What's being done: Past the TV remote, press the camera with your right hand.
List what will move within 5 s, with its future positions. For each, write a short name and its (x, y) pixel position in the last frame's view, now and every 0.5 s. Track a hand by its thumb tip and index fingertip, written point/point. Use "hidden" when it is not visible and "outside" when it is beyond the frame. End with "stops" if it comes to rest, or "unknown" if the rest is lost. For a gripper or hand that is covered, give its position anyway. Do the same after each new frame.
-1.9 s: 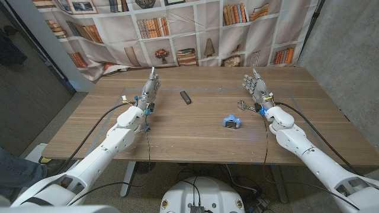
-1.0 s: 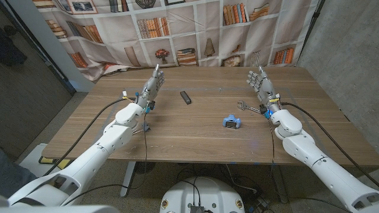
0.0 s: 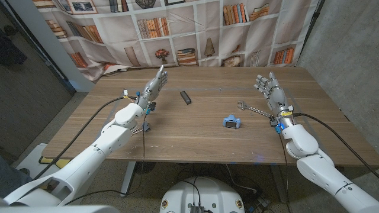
left robot hand: (163, 66)/(166, 72) (163, 67)/(166, 73) (166, 68)/(168, 74) (166, 67)/(167, 74) (164, 66)/(166, 72) (163, 66)/(164, 73) (160, 67)/(162, 73) (156, 67)/(158, 74) stops
right robot hand: (271, 73)/(258, 76) (274, 77)/(260, 80) (281, 79)/(265, 83) (289, 79)/(270, 83) (291, 80)/(274, 82) (289, 83)/(276, 83) (285, 86)/(278, 83) (280, 91)/(280, 82) (278, 95)/(280, 86) (272, 100)/(274, 90) (264, 103)/(263, 93)

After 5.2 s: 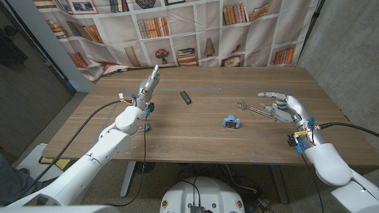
right robot hand: (261, 104)/(258, 95) (254, 107)/(252, 98) (251, 110)/(247, 102) (251, 115)/(243, 106) (248, 119)/(239, 108) (248, 122)/(237, 112) (248, 124)/(238, 115) (248, 124)/(238, 117) stops

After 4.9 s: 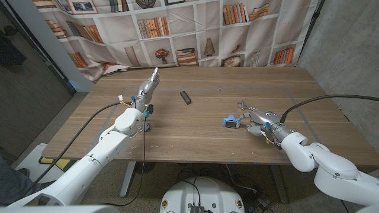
right robot hand: (247, 126)/(237, 120) (246, 126)/(237, 119) (246, 125)/(237, 119) (246, 125)/(236, 119) (246, 125)/(236, 119) (246, 125)/(237, 119) (246, 124)/(238, 118) (246, 121)/(238, 115) (245, 116)/(237, 109) (245, 109)/(237, 103) (249, 101)/(240, 95)

